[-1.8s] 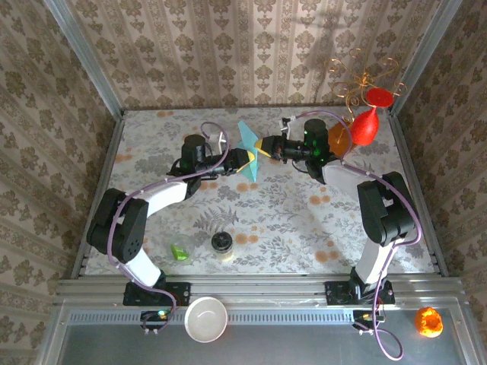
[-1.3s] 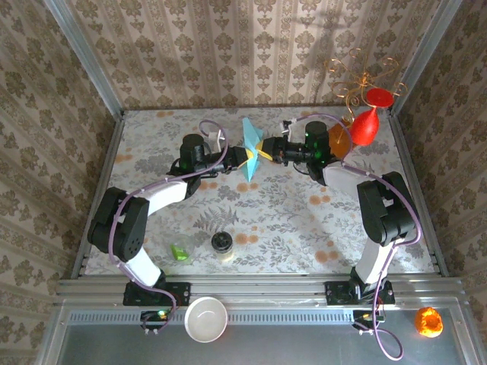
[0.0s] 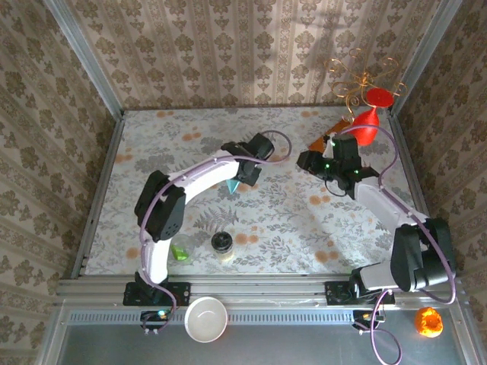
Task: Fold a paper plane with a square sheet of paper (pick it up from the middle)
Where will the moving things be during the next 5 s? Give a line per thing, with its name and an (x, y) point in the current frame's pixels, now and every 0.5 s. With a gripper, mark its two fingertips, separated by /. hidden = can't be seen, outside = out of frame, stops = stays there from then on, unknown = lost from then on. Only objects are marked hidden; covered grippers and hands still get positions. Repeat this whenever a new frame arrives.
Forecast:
light blue folded paper: (235, 170) (235, 171) (239, 176) (239, 178) (238, 178) (233, 179) (223, 180) (222, 180) (223, 180) (227, 177) (228, 172)
robot's left gripper: (242, 173)/(243, 174) (238, 181)/(240, 183) (241, 185)/(245, 188) (250, 186)/(260, 191) (241, 169)/(255, 170) (204, 176)/(219, 169) (203, 193)/(215, 184) (212, 189)/(222, 180) (222, 179)/(227, 175) (231, 174)/(232, 173) (235, 164)/(237, 164)
robot's right gripper: (300, 159)/(309, 163) (320, 170)/(329, 177) (320, 172)/(329, 179) (319, 172)/(328, 179) (298, 176)/(309, 182) (253, 175)/(265, 177) (238, 179)/(250, 179) (236, 179)/(247, 179) (245, 180)/(256, 180) (259, 175)/(269, 177) (290, 168)/(299, 172)

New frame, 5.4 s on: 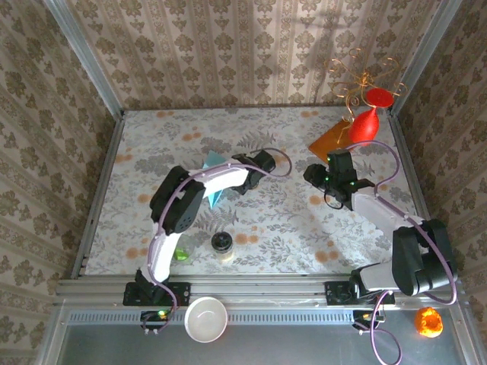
light blue folded paper: (215, 176) (228, 187) (234, 186) (238, 185) (239, 185) (243, 183) (255, 183) (260, 184) (259, 183) (259, 183) (261, 179)
robot's left gripper: (227, 178)/(228, 178) (232, 181)/(235, 185) (242, 183)/(252, 188) (260, 177)/(274, 179) (226, 192)/(238, 189) (230, 190)/(241, 186) (249, 191)/(255, 189) (248, 190)/(252, 188) (248, 190)/(251, 188) (247, 189)/(250, 188) (244, 185)/(252, 182)
robot's right gripper: (309, 172)/(319, 178) (314, 175)/(323, 181) (314, 175)/(323, 182) (314, 177)/(325, 185) (307, 182)/(318, 191) (302, 181)/(314, 189) (285, 185)/(294, 193) (269, 190)/(274, 195) (266, 191)/(270, 195) (264, 186)/(267, 189) (267, 185)/(268, 186)

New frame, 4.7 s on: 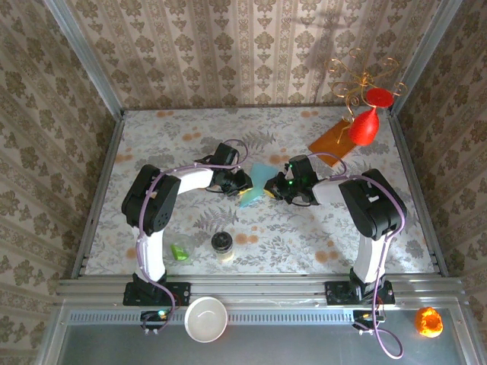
light blue folded paper: (259, 182) (262, 176) (267, 176) (269, 177) (271, 178) (272, 181) stops
robot's left gripper: (247, 189)/(251, 187) (248, 184)/(259, 184) (256, 189)/(266, 195) (260, 188)/(267, 194) (261, 191)/(264, 194) (263, 194)/(264, 195) (263, 195)/(264, 195) (267, 192)/(267, 192) stops
robot's right gripper: (265, 188)/(266, 189) (270, 181)/(270, 181) (274, 182)/(274, 183) (274, 183)/(274, 183) (273, 181)/(275, 184) (286, 171)/(294, 183) (289, 178)/(299, 188) (283, 183)/(295, 190) (277, 181)/(289, 187) stops

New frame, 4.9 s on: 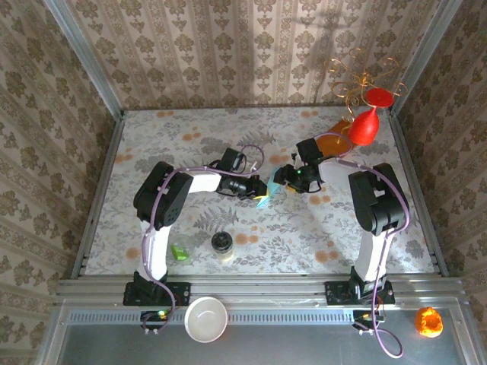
light blue folded paper: (272, 185) (272, 185) (272, 183) (272, 182) (273, 181) (274, 179) (273, 176) (272, 174) stops
robot's right gripper: (277, 182)/(288, 187) (277, 183)/(288, 187) (278, 183)/(288, 187) (278, 183)/(288, 187) (278, 183)/(288, 187) (278, 183)/(288, 187) (278, 182)/(288, 187) (272, 179)/(282, 184) (271, 177)/(281, 183) (271, 175)/(280, 181) (276, 175)/(281, 178)

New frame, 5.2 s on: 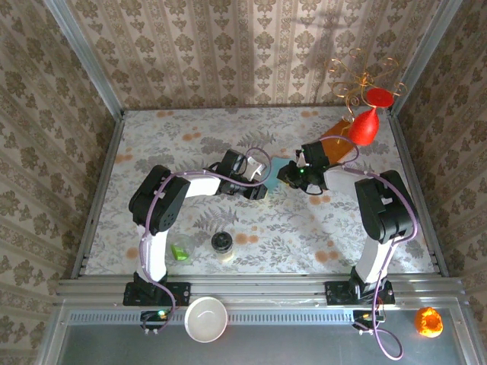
light blue folded paper: (275, 173) (278, 171) (283, 172) (285, 174) (287, 177) (291, 182) (290, 186) (285, 188) (282, 188) stops
robot's left gripper: (263, 191)/(267, 193) (262, 187)/(270, 192) (265, 185)/(274, 195) (269, 187)/(277, 197) (271, 189)/(275, 194) (273, 193)/(273, 194) (278, 196)/(278, 197) (274, 200)/(274, 200) stops
robot's right gripper: (279, 176)/(282, 178) (284, 180)/(285, 180) (288, 177)/(288, 177) (287, 177)/(287, 177) (286, 177)/(287, 178) (291, 169)/(300, 182) (304, 179)/(315, 190) (295, 184)/(308, 191) (283, 191)/(296, 196) (283, 187)/(295, 191) (283, 187)/(295, 191)

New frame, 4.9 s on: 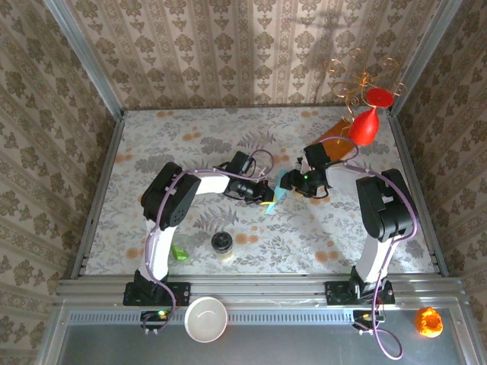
robot's right gripper: (283, 186)/(295, 191) (285, 188)/(296, 191) (285, 188)/(296, 192) (285, 188)/(296, 192) (283, 188)/(296, 192) (283, 188)/(296, 192) (287, 182)/(300, 187) (274, 185)/(281, 188) (271, 184)/(277, 186) (275, 185)/(281, 187) (276, 185)/(283, 188)

